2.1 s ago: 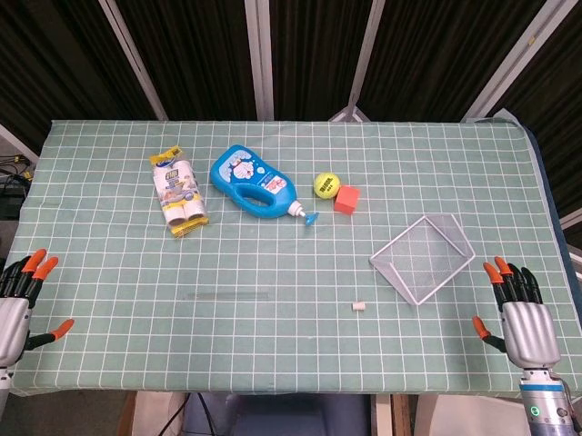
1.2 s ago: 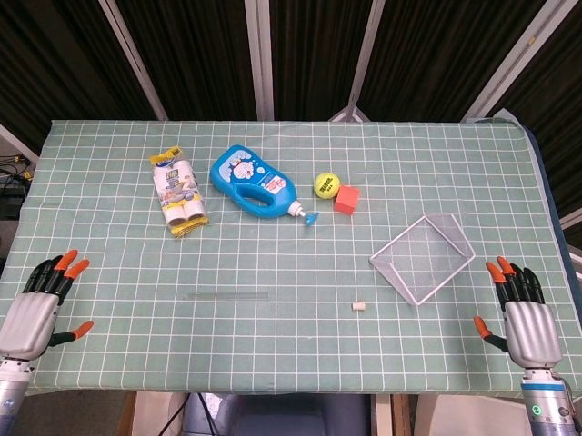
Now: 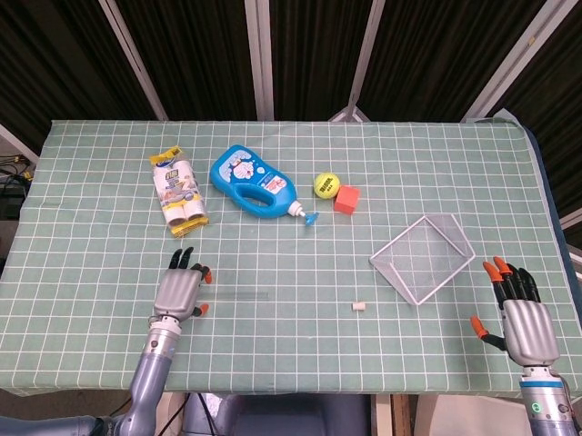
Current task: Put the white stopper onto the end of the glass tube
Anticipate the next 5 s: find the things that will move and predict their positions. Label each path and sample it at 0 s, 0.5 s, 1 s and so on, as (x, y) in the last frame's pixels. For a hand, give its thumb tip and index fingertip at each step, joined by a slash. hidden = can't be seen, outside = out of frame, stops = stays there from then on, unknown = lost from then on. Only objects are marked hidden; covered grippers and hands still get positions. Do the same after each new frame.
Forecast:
clear glass tube: (227, 295) (227, 295) (227, 295) (230, 292) (232, 281) (231, 262) (228, 247) (225, 243) stops
left robot hand: (206, 306)/(209, 281) (212, 304)/(214, 284) (221, 302)/(223, 286) (224, 297)/(225, 285) (224, 285)/(226, 274) (221, 268)/(223, 257) (217, 255)/(219, 243) (214, 251)/(217, 239) stops
right robot hand: (473, 318)/(484, 263) (472, 318)/(484, 263) (472, 318)/(484, 263) (472, 318)/(484, 264) (470, 318)/(480, 264) (450, 318)/(454, 270) (412, 317)/(406, 286) (373, 316)/(365, 294) (370, 310)/(364, 296) stops

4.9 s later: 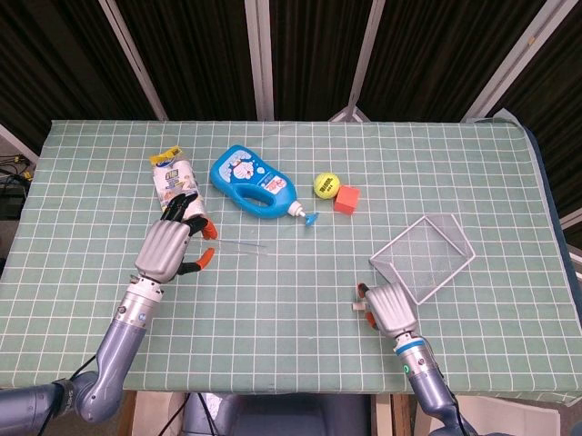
clear glass tube: (222, 241) (220, 240) (218, 240) (216, 240) (220, 241) (234, 239) (250, 236) (264, 237) (265, 233) stops
white stopper: (358, 306) (358, 306) (358, 306) (358, 308) (354, 302) (351, 277) (350, 254) hidden hidden hidden hidden
left robot hand: (213, 249)/(215, 237) (209, 248)/(212, 236) (208, 247)/(210, 236) (206, 248)/(208, 236) (211, 250)/(213, 238) (227, 249)/(229, 238) (246, 245)/(247, 234) (260, 245)/(261, 234) (263, 242)/(263, 231) stops
right robot hand: (367, 312)/(361, 297) (366, 312)/(360, 299) (365, 312)/(359, 300) (364, 312)/(360, 302) (359, 307)/(356, 296) (356, 282)/(354, 271) (350, 251)/(346, 239) (336, 229)/(330, 218) (332, 226)/(324, 215) (328, 226)/(322, 216) (325, 227)/(319, 217)

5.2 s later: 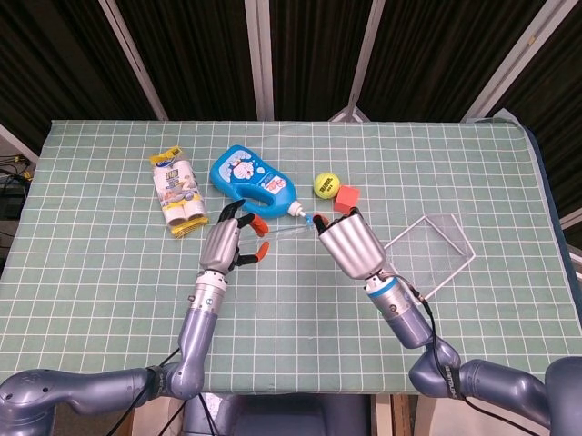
clear glass tube: (269, 234) (269, 235) (270, 236) (272, 238) (274, 240) (275, 239) (276, 237) (272, 236) (266, 245) (259, 262) (257, 273)
white stopper: hidden hidden hidden hidden hidden hidden hidden (318, 234) (310, 243) (302, 261) (299, 274)
left robot hand: (267, 243)/(267, 232) (268, 243)/(268, 233) (270, 245)/(269, 234) (272, 246)/(271, 235) (273, 247)/(272, 237) (274, 246)/(273, 236) (276, 245)/(274, 235) (273, 245)/(272, 236) (266, 254)/(264, 244) (258, 268)/(257, 259) (256, 278)/(257, 269)
right robot hand: (324, 228)/(317, 218) (322, 229)/(315, 219) (320, 231)/(313, 221) (319, 234)/(311, 223) (318, 235)/(310, 224) (317, 235)/(309, 224) (320, 238)/(305, 219) (329, 239)/(309, 209) (346, 234)/(327, 199) (357, 227)/(336, 188) (360, 227)/(338, 188)

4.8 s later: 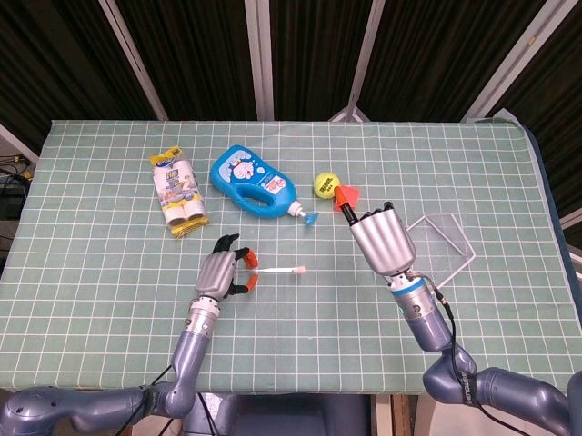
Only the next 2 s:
clear glass tube: (258, 271) (254, 274) (249, 273) (246, 282) (246, 282)
white stopper: (299, 270) (297, 278) (290, 282) (286, 291) (286, 291)
left robot hand: (256, 275)/(256, 266) (254, 279)/(255, 269) (246, 278)/(249, 266) (235, 277)/(236, 254) (194, 275)/(185, 213)
right robot hand: (358, 226)/(336, 187) (360, 228)/(338, 189) (361, 229)/(338, 190) (373, 253)/(346, 196) (421, 277)/(417, 225)

